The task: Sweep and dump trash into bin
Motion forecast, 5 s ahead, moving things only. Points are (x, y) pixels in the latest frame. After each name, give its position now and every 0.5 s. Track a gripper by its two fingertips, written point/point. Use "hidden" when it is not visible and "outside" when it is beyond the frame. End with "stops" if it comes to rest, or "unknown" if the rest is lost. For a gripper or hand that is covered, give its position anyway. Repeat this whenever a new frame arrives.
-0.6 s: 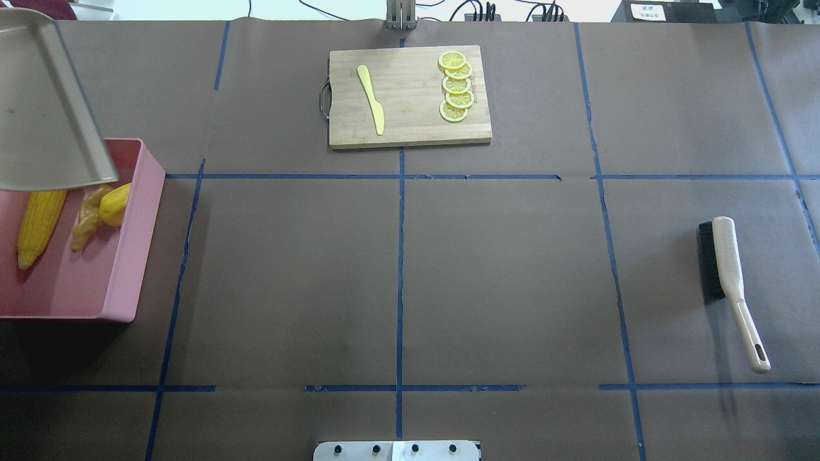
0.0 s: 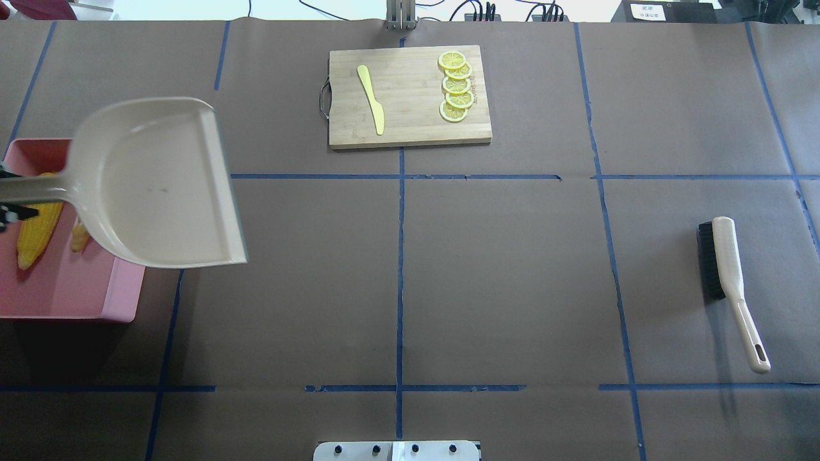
beige plastic dustpan: (138, 184) (207, 218) (274, 251) (297, 273) (310, 274) stops
robot's left gripper: (30, 188)/(33, 213) (142, 227)/(140, 249) (199, 234)/(195, 253) (229, 256)/(225, 274) (243, 259)/(239, 276) (253, 256)/(250, 273) (245, 241)/(238, 282) (201, 231)/(196, 284) (84, 188)/(99, 234) outside outside

